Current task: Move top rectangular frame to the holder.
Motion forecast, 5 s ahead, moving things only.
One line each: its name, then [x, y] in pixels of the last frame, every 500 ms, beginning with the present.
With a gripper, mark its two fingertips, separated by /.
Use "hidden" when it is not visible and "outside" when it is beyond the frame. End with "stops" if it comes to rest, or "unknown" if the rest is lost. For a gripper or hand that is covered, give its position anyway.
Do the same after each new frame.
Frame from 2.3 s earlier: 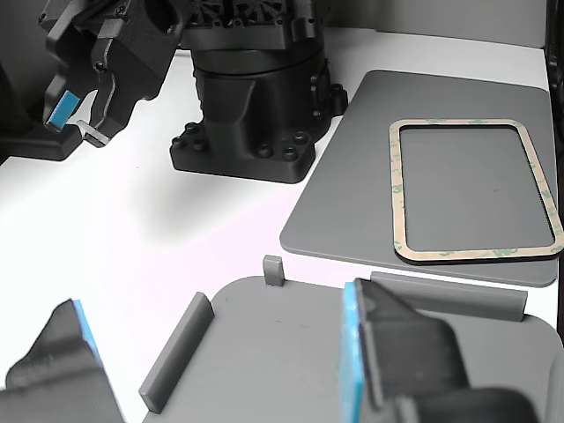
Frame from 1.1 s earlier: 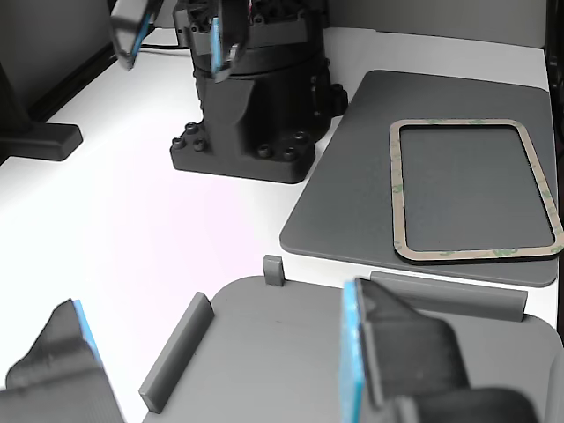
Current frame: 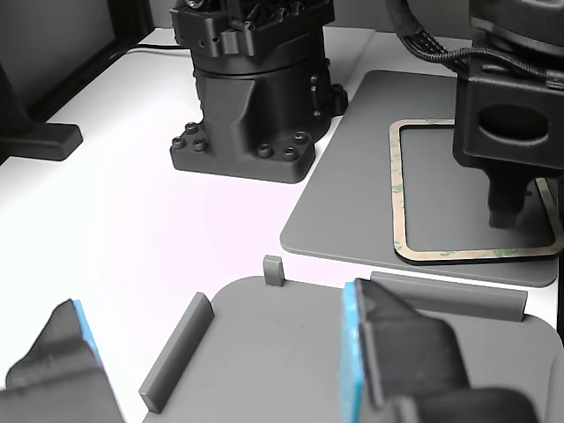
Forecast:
rectangular frame with adhesive backing: [467, 188] [467, 188] [467, 188] [467, 188] [467, 188] [480, 180] [502, 167] [523, 153] [441, 190] [388, 235] [376, 292]
left gripper: [502, 226]/[496, 190] [516, 241]/[503, 209] [529, 256]/[510, 228] [527, 260]/[513, 237] [526, 264]/[515, 245] [518, 247]/[514, 232] [506, 216]/[510, 206] [493, 184]/[506, 179] [281, 183]/[298, 182] [153, 208]/[172, 212] [150, 274]/[170, 280]

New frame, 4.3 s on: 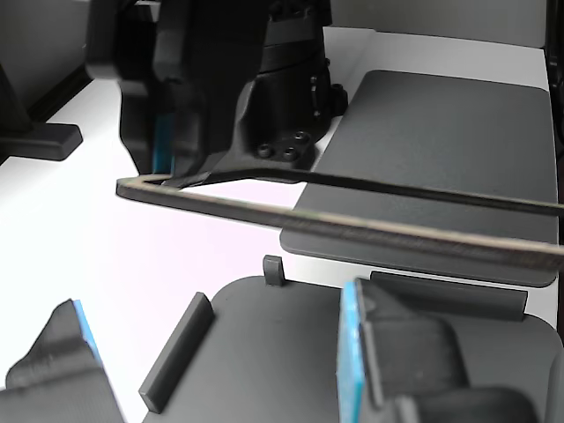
rectangular frame with adhesive backing: [392, 212] [381, 269] [369, 326] [363, 361] [363, 366] [364, 370] [364, 372] [365, 374] stops
left gripper: [154, 182]/[173, 184] [151, 248]/[171, 253] [149, 314]/[169, 322] [149, 356]/[169, 365] [153, 362]/[172, 371] [157, 369]/[175, 376] [158, 374]/[176, 382] [159, 380]/[177, 387] [80, 315]/[117, 334] [0, 251]/[57, 281] [20, 200]/[72, 223]

